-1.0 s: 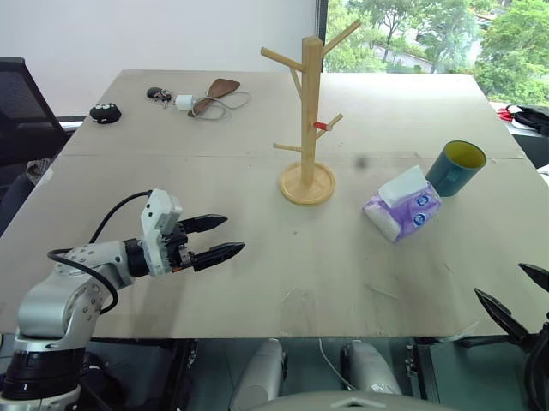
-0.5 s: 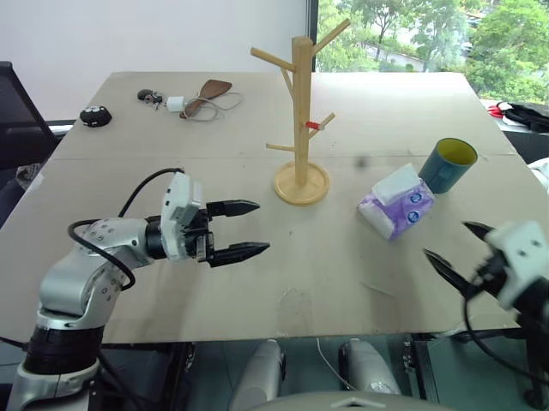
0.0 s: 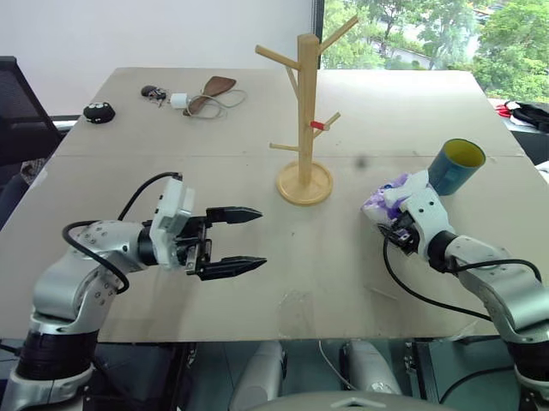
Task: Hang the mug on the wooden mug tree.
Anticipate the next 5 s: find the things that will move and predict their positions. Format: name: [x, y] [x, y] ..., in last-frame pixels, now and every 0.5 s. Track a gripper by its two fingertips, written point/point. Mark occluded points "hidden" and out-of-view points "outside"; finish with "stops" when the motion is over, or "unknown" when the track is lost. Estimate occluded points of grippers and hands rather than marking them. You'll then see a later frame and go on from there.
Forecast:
purple tissue pack: [399, 205] [409, 229] [534, 259] [532, 254] [536, 259] [534, 256] stops
teal mug with yellow interior: [455, 167] [458, 169] [449, 167] [449, 166] [453, 166] [449, 164] [447, 165] [439, 160] [409, 140] [363, 122] [344, 115]
left gripper: [262, 214]/[267, 260] [267, 220]/[269, 266] [286, 219]/[286, 266] [292, 214]/[293, 259] [294, 203]/[298, 248] [292, 204]/[298, 248] [288, 204]/[295, 248] [284, 201]/[292, 244] [262, 192]/[274, 232] [221, 180]/[238, 220] [208, 179]/[225, 218]
right gripper: [378, 224]/[401, 208] [401, 246]/[415, 240] [523, 271]/[537, 260] [476, 249]/[508, 229] [434, 199]/[454, 191] [419, 193]/[448, 182] [414, 188]/[447, 174] [408, 182]/[441, 167] [377, 167]/[412, 153] [334, 151]/[368, 136] [314, 146]/[349, 131]

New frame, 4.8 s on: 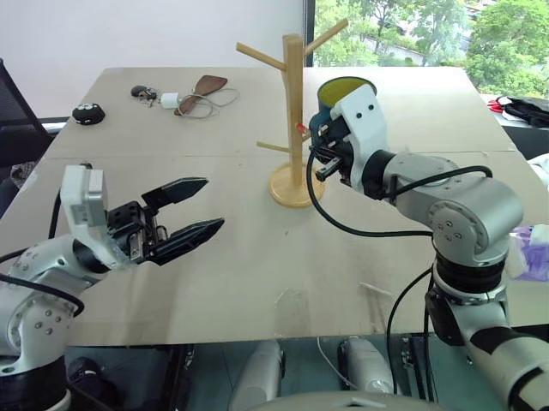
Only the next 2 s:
teal mug with yellow interior: [343, 114] [345, 116] [335, 121] [322, 141] [309, 160]
left gripper: [208, 181]/[225, 220] [207, 176]/[225, 216] [214, 180]/[231, 218] [217, 181]/[234, 218] [220, 181]/[238, 218]
right gripper: [313, 144]/[348, 129] [315, 148]/[350, 133] [306, 152]/[342, 137] [308, 162]/[339, 142] [309, 172]/[336, 148]

